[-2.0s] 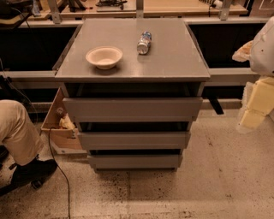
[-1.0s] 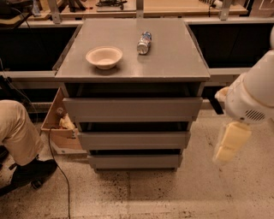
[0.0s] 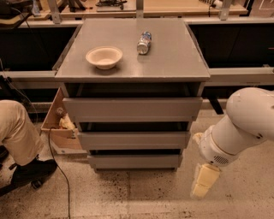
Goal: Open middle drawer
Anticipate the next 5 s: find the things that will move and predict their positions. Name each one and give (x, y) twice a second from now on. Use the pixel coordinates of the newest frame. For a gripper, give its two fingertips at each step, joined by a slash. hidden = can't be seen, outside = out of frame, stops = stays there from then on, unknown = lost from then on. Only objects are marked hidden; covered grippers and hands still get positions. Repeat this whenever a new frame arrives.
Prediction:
robot gripper: (195, 196)/(194, 137) (188, 198)/(190, 141) (176, 197)/(182, 148) (168, 190)/(176, 146) (162, 180)/(172, 141) (161, 177)/(171, 139) (157, 171)/(170, 136) (154, 164)/(167, 130) (151, 160)/(165, 128) (149, 156)/(163, 126) (148, 154)/(162, 126)

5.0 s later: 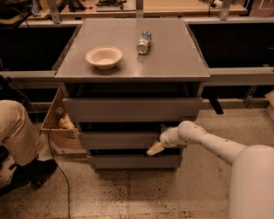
gray drawer: (134, 136) (133, 137) (133, 138) (133, 139) (133, 143) (133, 146) (133, 148) stops
robot gripper: (148, 154)/(162, 126) (150, 147)/(158, 130) (150, 149)/(155, 132) (150, 157)/(157, 134) (152, 165)/(157, 142) (154, 158)/(155, 148) (153, 163)/(154, 152) (154, 170)/(155, 155) (157, 180)/(158, 149) (157, 179)/(157, 153) (159, 184)/(159, 148)

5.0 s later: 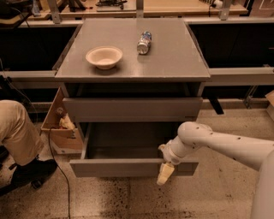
gray drawer: (134, 150) (134, 150) (134, 150) (134, 150) (134, 150) (134, 150) (134, 150) (134, 151) (134, 152) (134, 153) (134, 157)
robot gripper: (159, 184)/(159, 148) (164, 177)/(164, 141) (169, 163)/(171, 137) (170, 151)/(171, 140) (169, 144)/(168, 142) (165, 146)/(164, 144) (160, 148)/(159, 146) (156, 152)/(156, 150) (155, 157)/(154, 154) (153, 161)/(153, 159) (152, 167)/(152, 165)

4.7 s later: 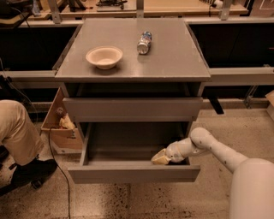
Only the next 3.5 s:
gray drawer: (134, 154) (134, 158) (134, 163) (134, 166) (134, 168) stops
robot gripper: (152, 162)/(152, 160) (152, 170)/(152, 168) (152, 178)/(151, 175) (154, 182)/(153, 179) (160, 179)/(159, 176) (167, 175)/(166, 172) (176, 166)/(176, 164) (184, 159)/(183, 156)

